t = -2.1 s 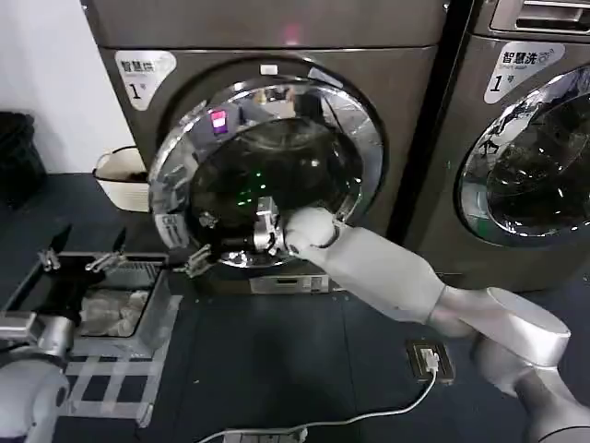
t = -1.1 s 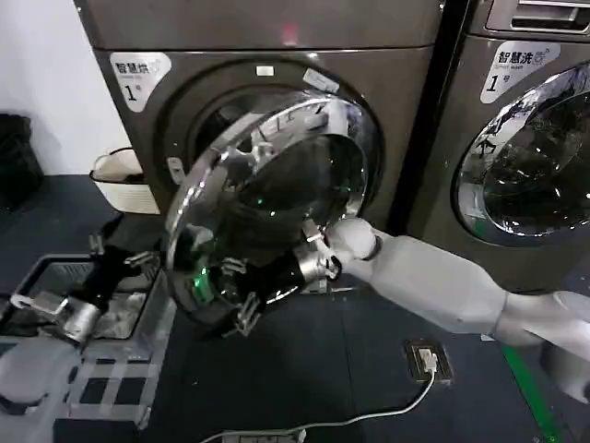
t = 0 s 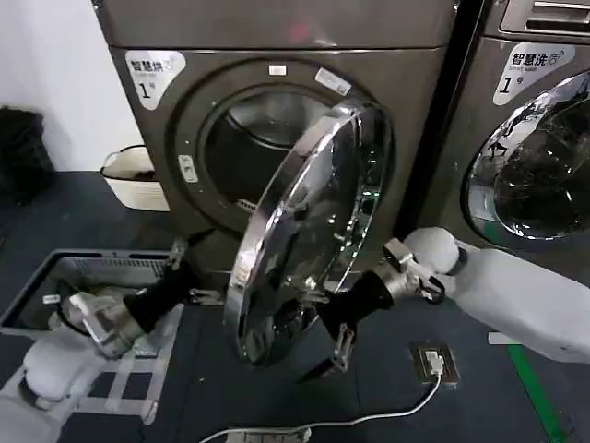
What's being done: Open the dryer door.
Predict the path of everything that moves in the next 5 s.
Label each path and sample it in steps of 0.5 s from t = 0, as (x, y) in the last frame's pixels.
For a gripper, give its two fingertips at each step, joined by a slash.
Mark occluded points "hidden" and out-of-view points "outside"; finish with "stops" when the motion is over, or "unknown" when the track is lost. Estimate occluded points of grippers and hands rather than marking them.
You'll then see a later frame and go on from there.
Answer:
round chrome-rimmed dryer door: (307, 231) (325, 241) (360, 252) (399, 262) (434, 267) (464, 266) (472, 266) (474, 265) (479, 263) (486, 259) (497, 247)
left gripper: (215, 229)/(253, 288) (243, 240)/(275, 294) (284, 250)/(313, 306) (328, 260)/(354, 319) (364, 265)/(390, 326) (389, 262)/(416, 324) (414, 262)/(440, 325) (422, 265)/(448, 329) (430, 267)/(453, 330) (448, 265)/(474, 328) (466, 241)/(492, 298)
right gripper: (274, 311)/(297, 382) (298, 325)/(322, 404) outside outside outside outside outside outside outside outside outside

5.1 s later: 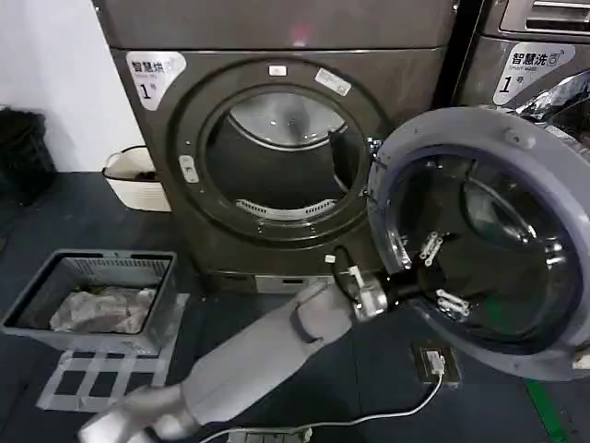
round chrome-rimmed dryer door: (499, 244) (503, 224) (502, 204) stops
left gripper: (470, 235)/(496, 291) (482, 213)/(506, 263) (474, 197)/(491, 243) (473, 193)/(488, 237) (480, 195)/(496, 240) (473, 203)/(490, 249) (445, 220)/(463, 268) (368, 248)/(387, 299) (280, 260)/(303, 303) (203, 268)/(231, 299) (129, 275)/(160, 295)

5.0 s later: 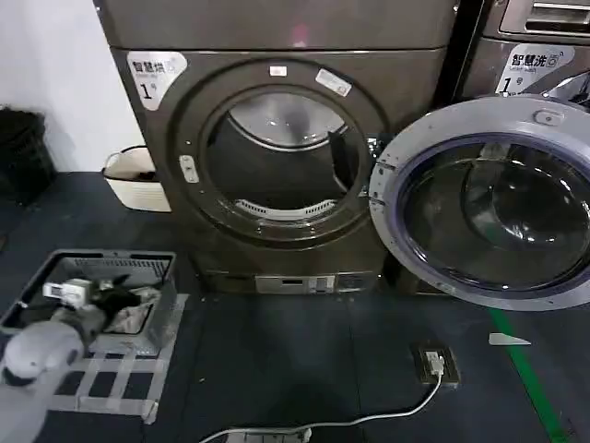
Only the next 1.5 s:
left gripper: (129, 275)/(160, 295) (104, 285)/(135, 293) (95, 289)/(126, 294) (95, 289)/(126, 294)

